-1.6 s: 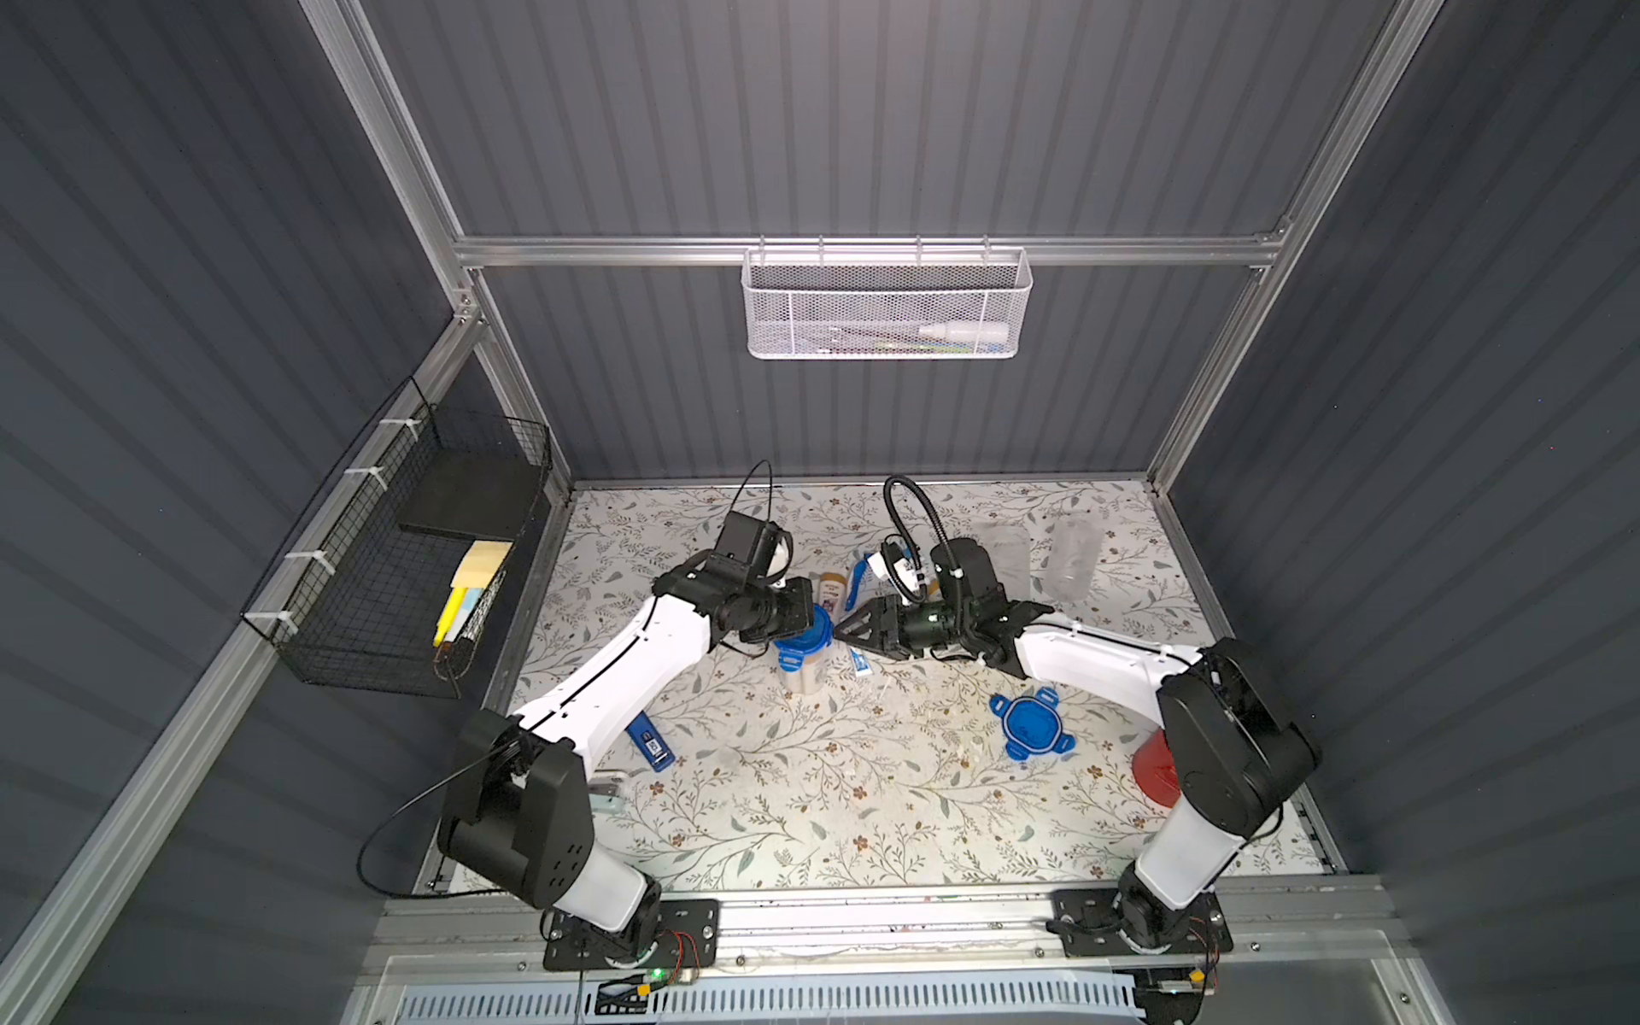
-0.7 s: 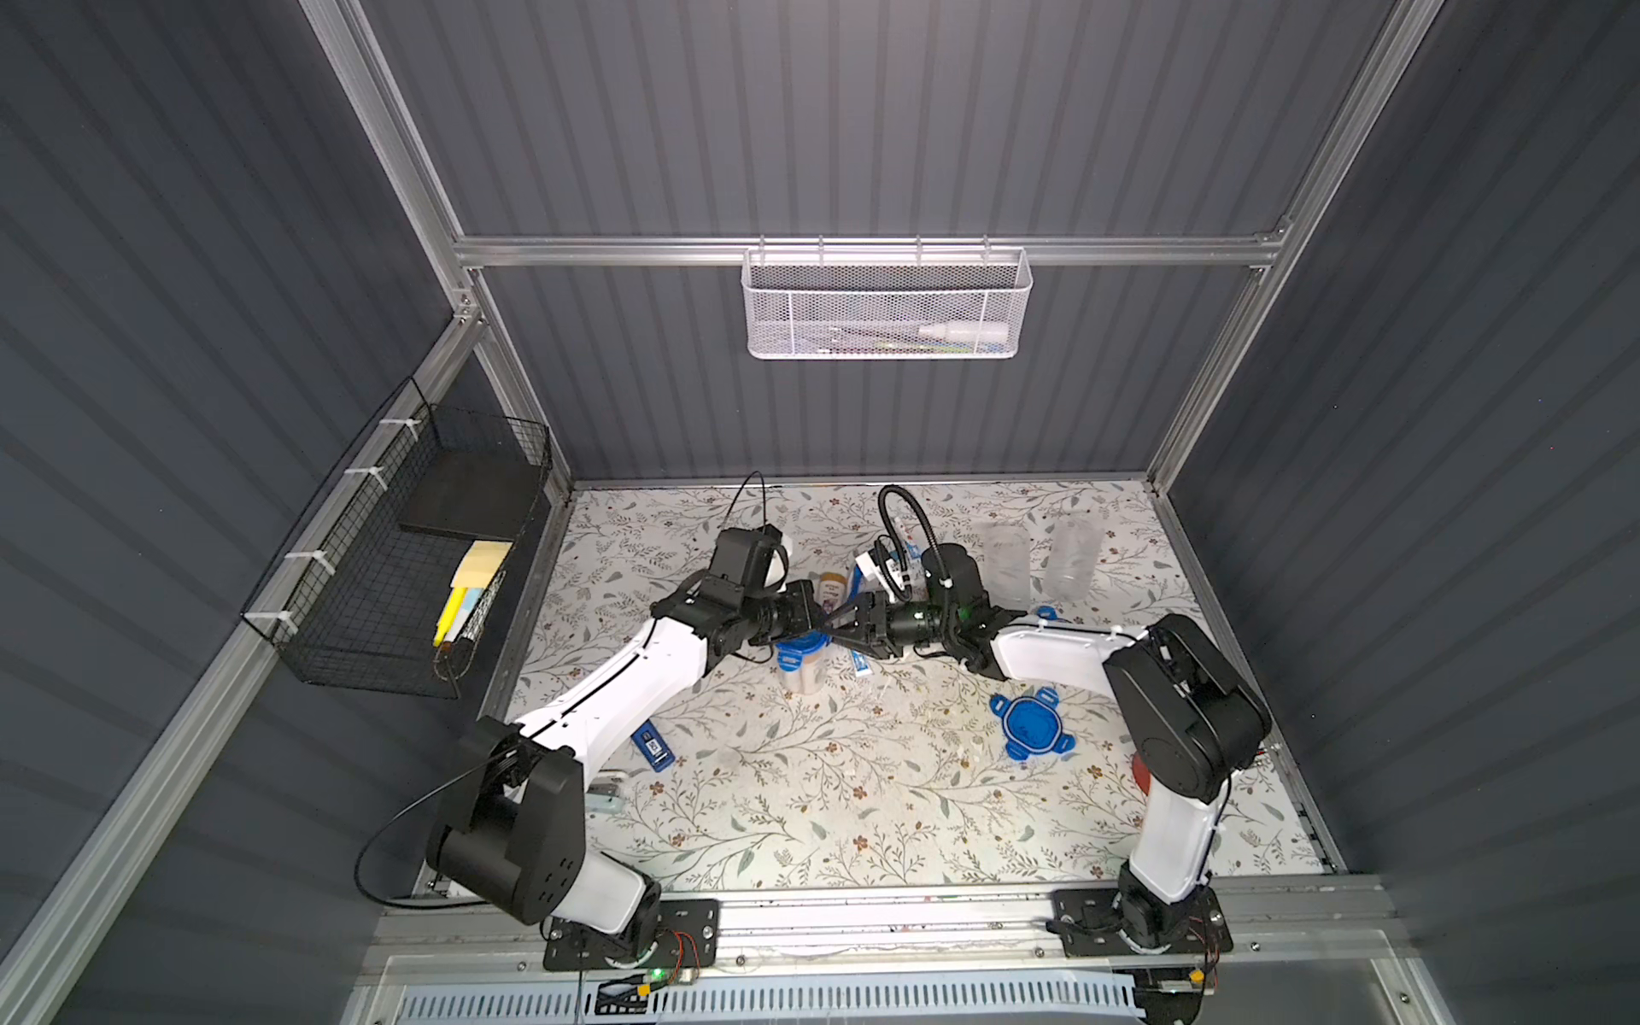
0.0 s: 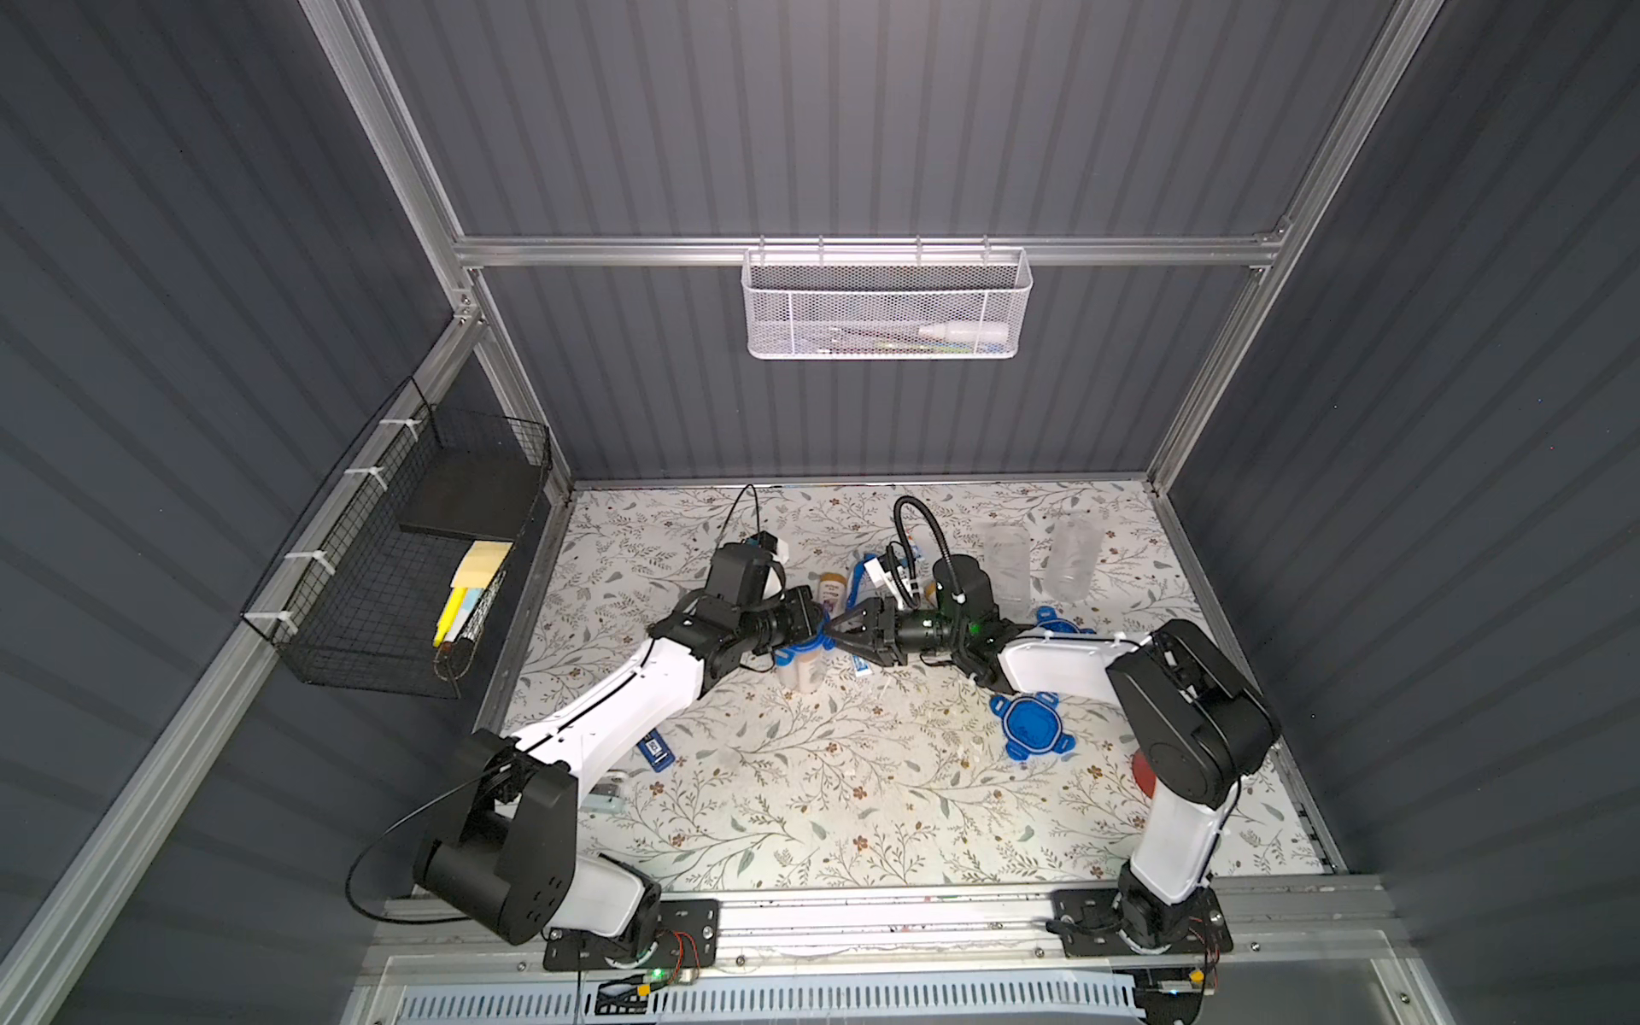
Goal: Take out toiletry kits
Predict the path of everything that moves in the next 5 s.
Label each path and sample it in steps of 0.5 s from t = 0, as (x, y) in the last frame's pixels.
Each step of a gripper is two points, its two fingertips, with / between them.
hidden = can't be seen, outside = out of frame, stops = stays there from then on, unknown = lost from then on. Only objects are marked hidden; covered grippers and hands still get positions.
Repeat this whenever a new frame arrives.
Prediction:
left gripper: (823, 602)/(828, 630) (819, 604)/(821, 634) (812, 605)/(812, 635) (799, 587)/(799, 623) (782, 618)/(782, 653) (779, 623)/(779, 659) (776, 628)/(776, 664) (763, 618)/(762, 658) (760, 609)/(760, 648) (763, 593)/(765, 629) (803, 600)/(801, 635)
right gripper: (830, 623)/(833, 635) (829, 619)/(831, 632) (828, 618)/(830, 630) (833, 623)/(833, 633) (820, 574)/(823, 584) (794, 578)/(798, 589) (769, 582)/(774, 594) (783, 602)/(790, 614) (805, 602)/(812, 615) (839, 596)/(844, 609) (856, 618)/(858, 631)

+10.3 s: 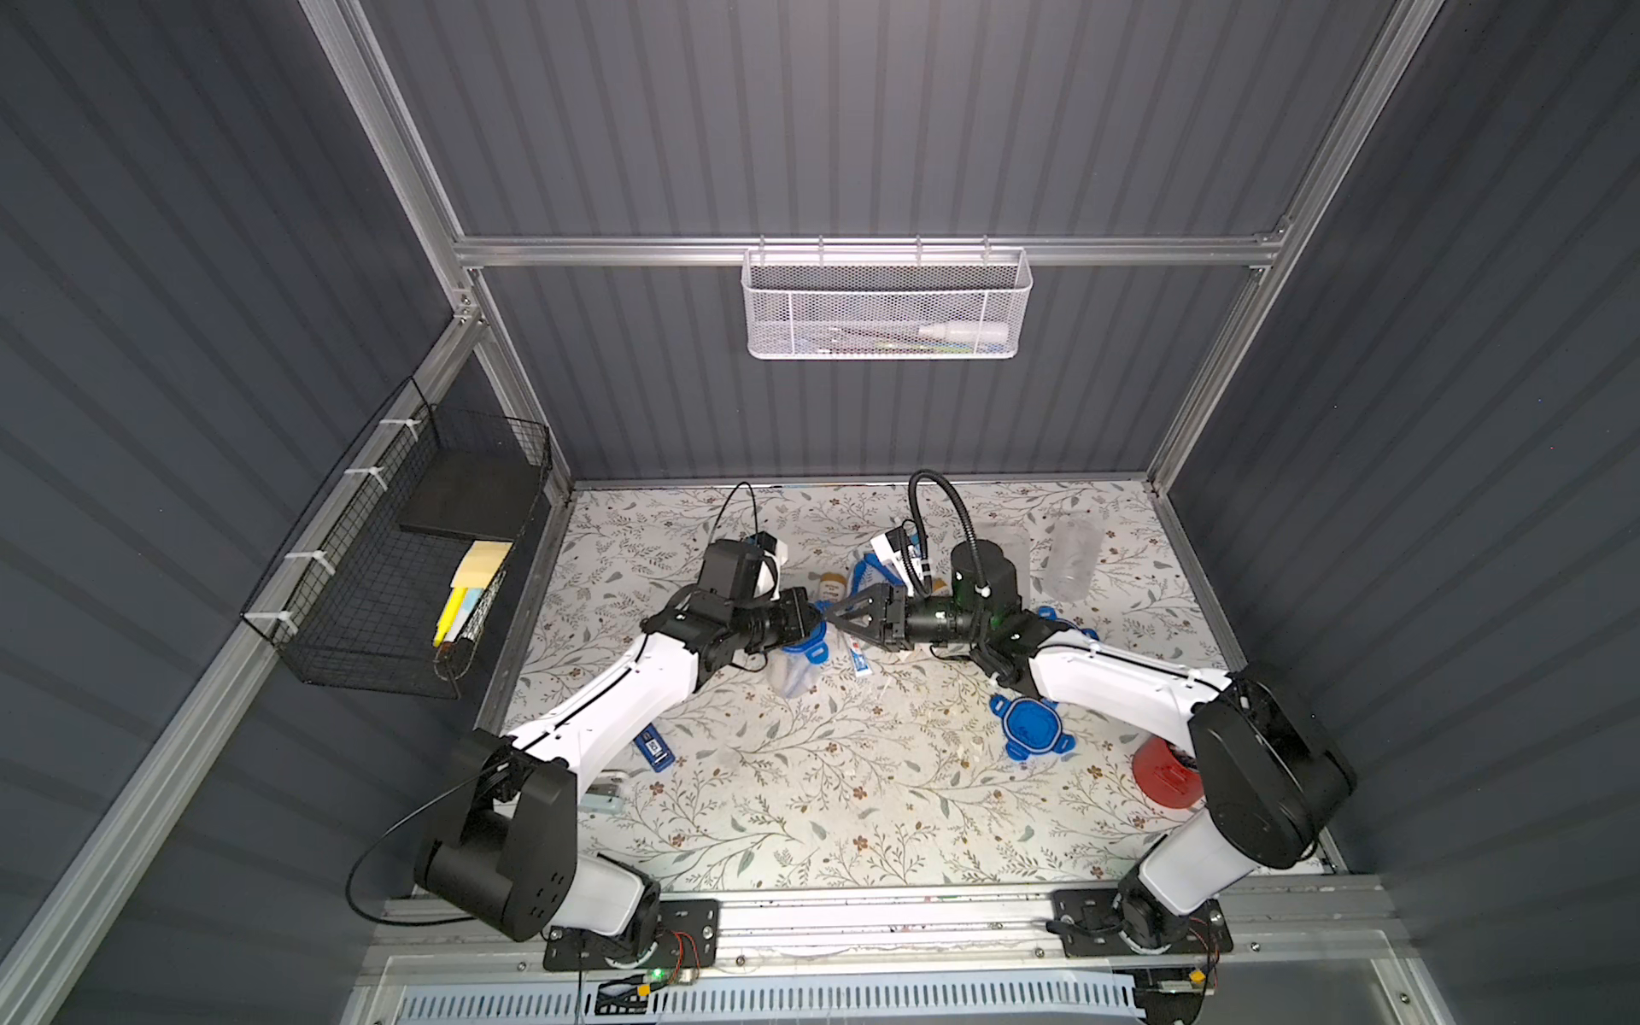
blue clip lid: (799, 633) (791, 637) (784, 641) (784, 641) (784, 641) (784, 640) (785, 635) (788, 633) (818, 631) (885, 637) (949, 654)
left gripper: (815, 602)/(815, 633) (806, 595)/(806, 629) (797, 590)/(797, 626) (782, 593)/(785, 627) (767, 595)/(773, 629) stops
right gripper: (828, 607)/(830, 620) (825, 607)/(827, 619) (822, 607)/(825, 618) (818, 608)/(822, 620) (815, 609)/(819, 622) (813, 611)/(818, 623) (815, 607)/(820, 619) (813, 602)/(818, 613) (834, 602)/(837, 612) (893, 616)/(896, 628) (954, 643)/(957, 656)

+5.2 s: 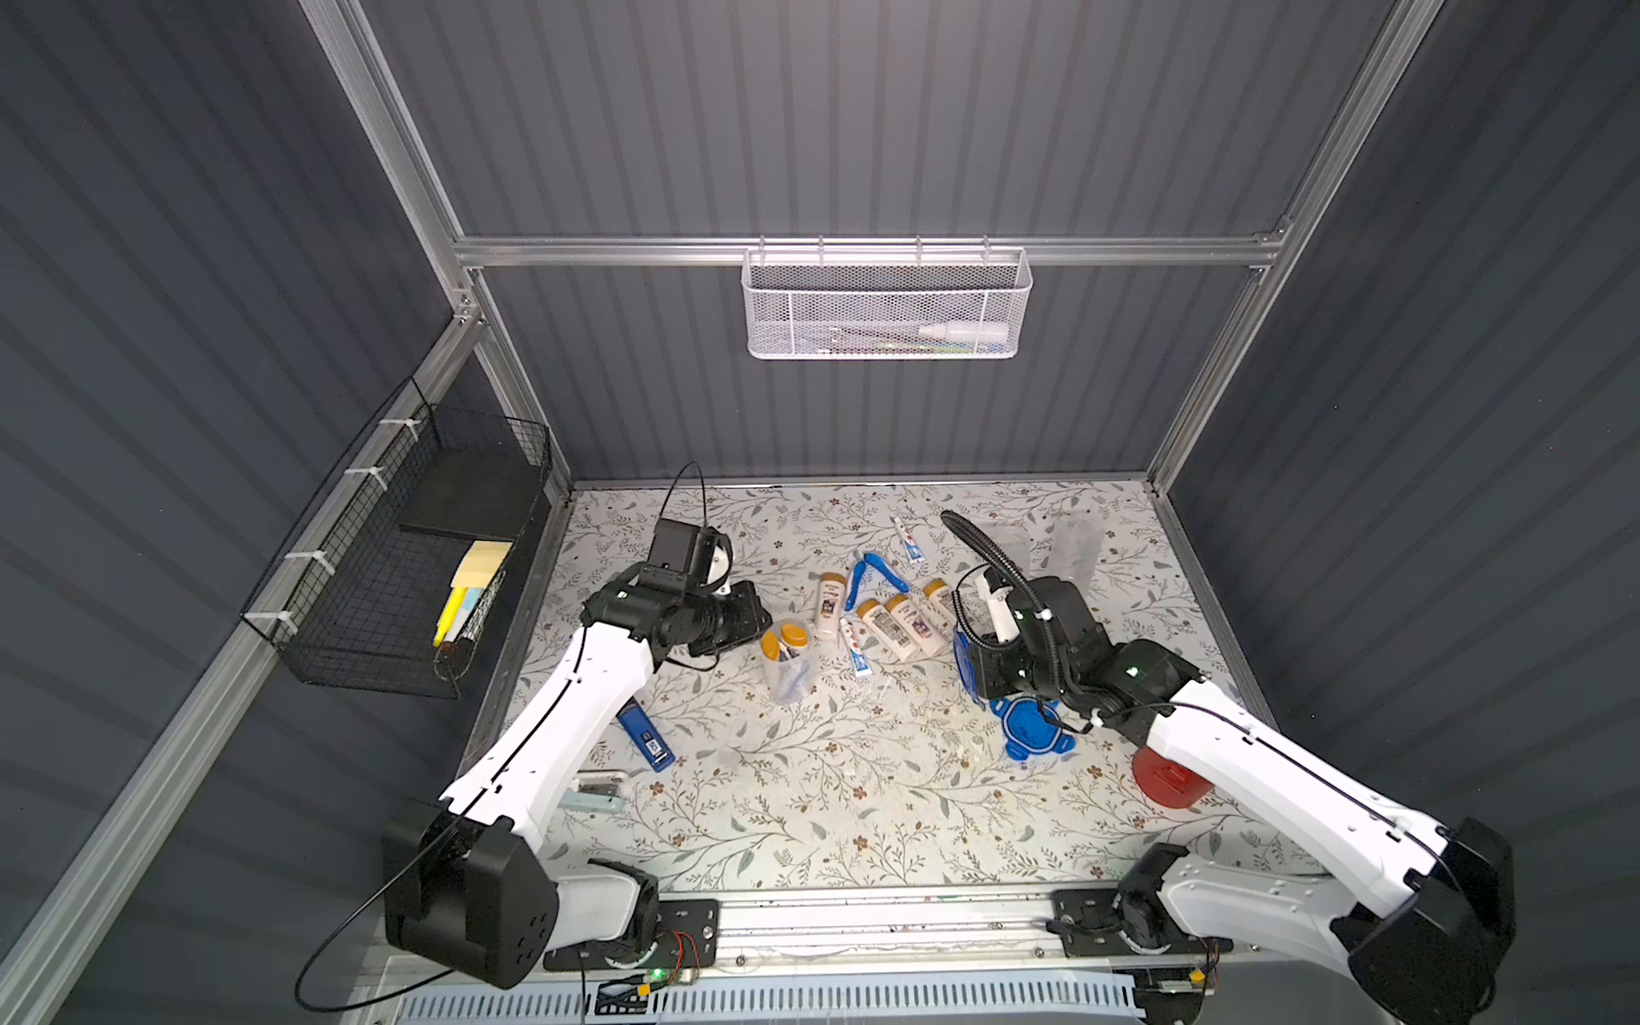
blue clip lid: (969, 666) (966, 694) (976, 710) stops
clear plastic container: (789, 664) (789, 664) (789, 664) (789, 664) (789, 664) (789, 664) (789, 664) (789, 664) (793, 661) (807, 661) (840, 665)
small orange-capped bottles: (787, 653) (787, 653) (787, 653) (787, 653) (787, 653) (787, 653) (787, 653) (787, 653) (790, 651) (799, 654) (829, 657)
blue folding toothbrush: (794, 674) (794, 674) (794, 674) (794, 674) (794, 674) (794, 674) (794, 674) (795, 674) (800, 672) (809, 674) (837, 680)
left gripper: (758, 594)/(769, 628) (758, 594)/(769, 628) (761, 594)/(771, 628) (761, 594)/(771, 628) (761, 594)/(771, 628) (761, 595)/(771, 628) (756, 602)/(764, 636) (761, 605)/(764, 640) (761, 603)/(764, 638) (765, 608)/(765, 644) (783, 620)/(791, 649)
right gripper: (974, 659)/(976, 671) (966, 687)/(971, 700) (953, 715)/(963, 728) (945, 720)/(958, 733) (940, 712)/(953, 727) (933, 703)/(946, 721) (904, 676)/(922, 702) stops

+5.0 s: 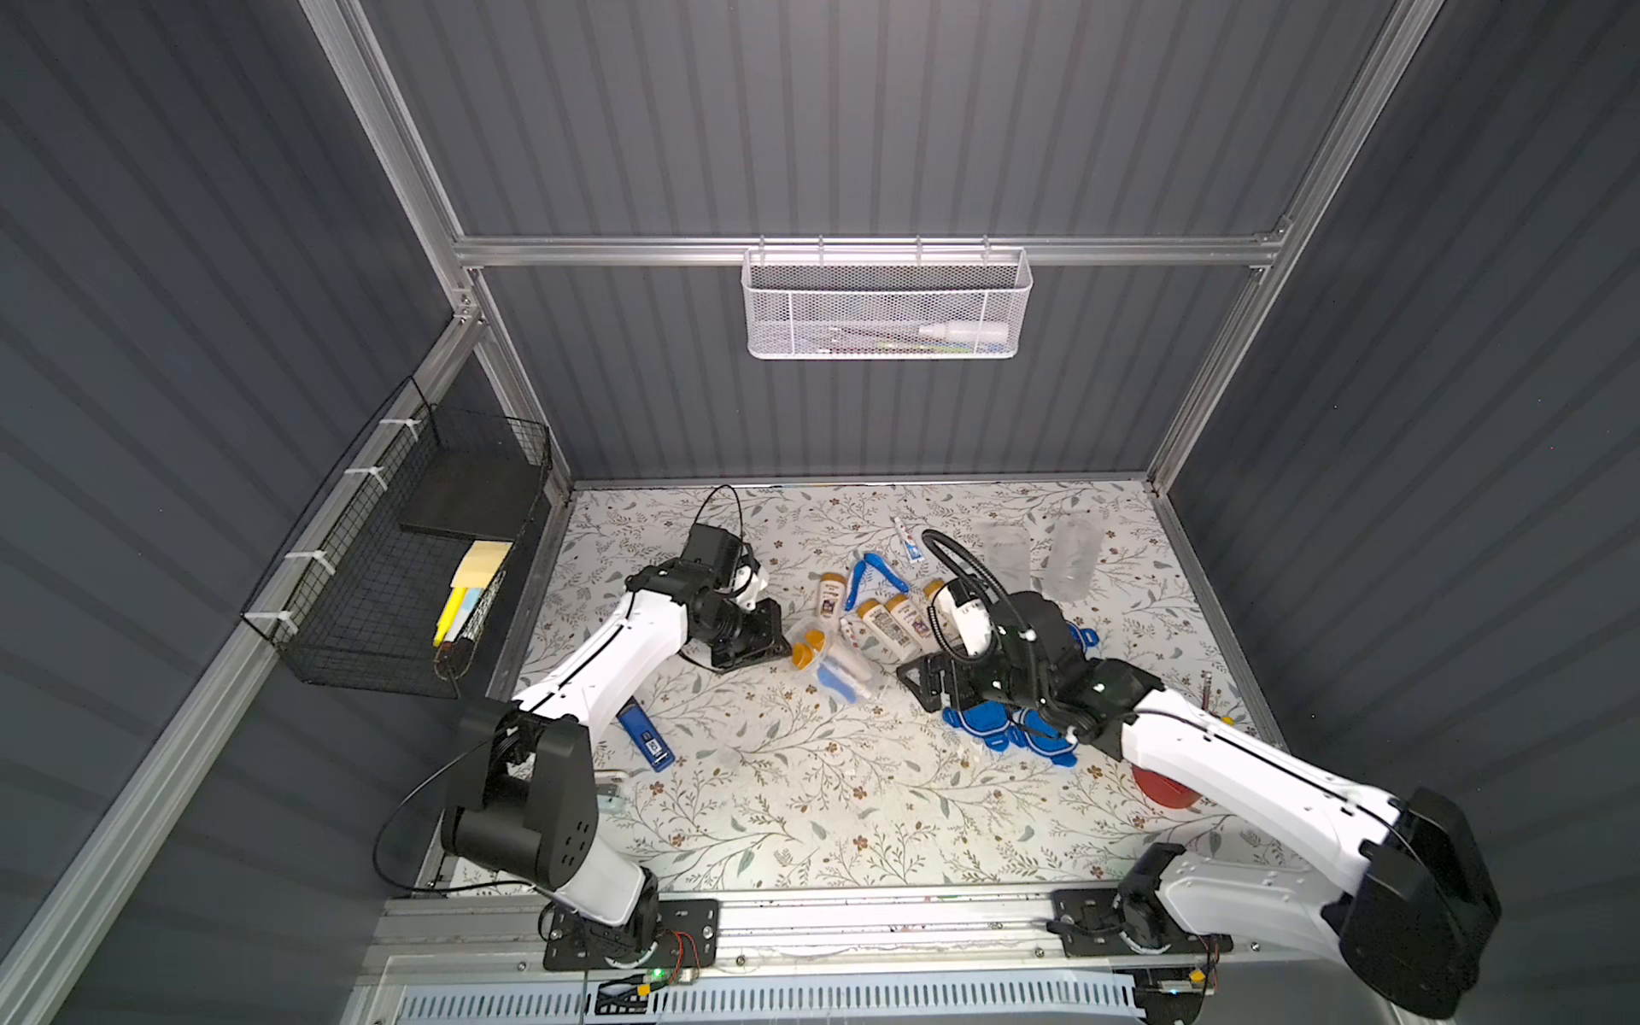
clear plastic container: (838, 666) (861, 643) (870, 633) (872, 639) (877, 646) (883, 654) (885, 661) (887, 665) stops
small orange-capped bottles: (828, 659) (849, 636) (859, 628) (862, 634) (868, 639) (875, 645) (880, 651) stops
blue folding toothbrush: (835, 682) (857, 663) (867, 655) (868, 660) (868, 664) (872, 666) (875, 672) (876, 678) stops
left gripper: (782, 620)/(789, 651) (806, 620)/(812, 633) (823, 616)/(825, 626) (830, 616)/(830, 627) (832, 613)/(825, 628) (838, 610)/(823, 632) (845, 597)/(837, 624) (860, 611)/(855, 631) (868, 617)/(863, 632) (865, 618)/(860, 634) (859, 633)/(854, 650)
right gripper: (897, 669)/(928, 710) (893, 654)/(930, 702) (874, 667)/(917, 708) (863, 676)/(907, 716) (864, 681)/(909, 717) (870, 683)/(913, 719) (873, 693)/(916, 723) stops

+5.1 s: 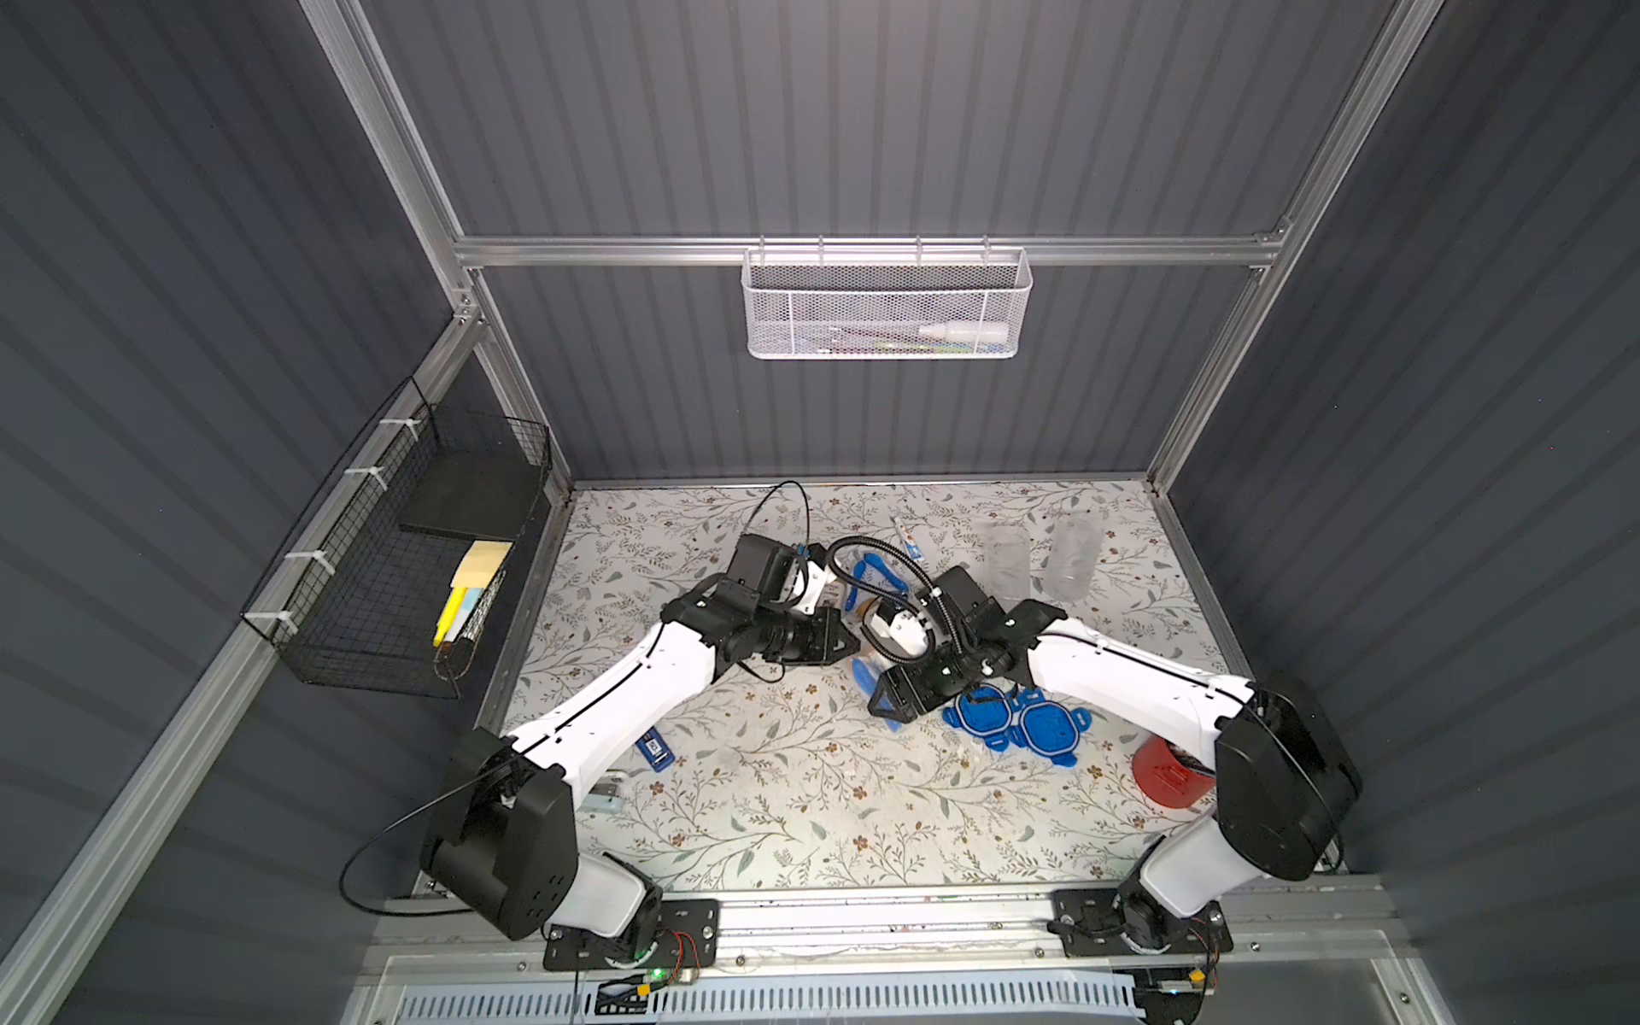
clear plastic container: (881, 674) (883, 672) (879, 674) (879, 672) (881, 663) (884, 659) (879, 656) (874, 653) (871, 652) (870, 649) (864, 638)
small orange-capped bottles: (881, 664) (883, 662) (879, 664) (879, 662) (881, 655) (881, 651) (871, 643) (825, 612) stops
blue folding toothbrush: (874, 689) (877, 687) (872, 690) (874, 689) (876, 676) (876, 671) (874, 664) (866, 664) (840, 657) (823, 659) (823, 659)
left gripper: (858, 635)/(853, 653) (866, 638)/(861, 654) (864, 625)/(861, 648) (862, 623)/(859, 649) (853, 625)/(850, 653) (817, 625)/(815, 664) (794, 618)/(794, 661) stops

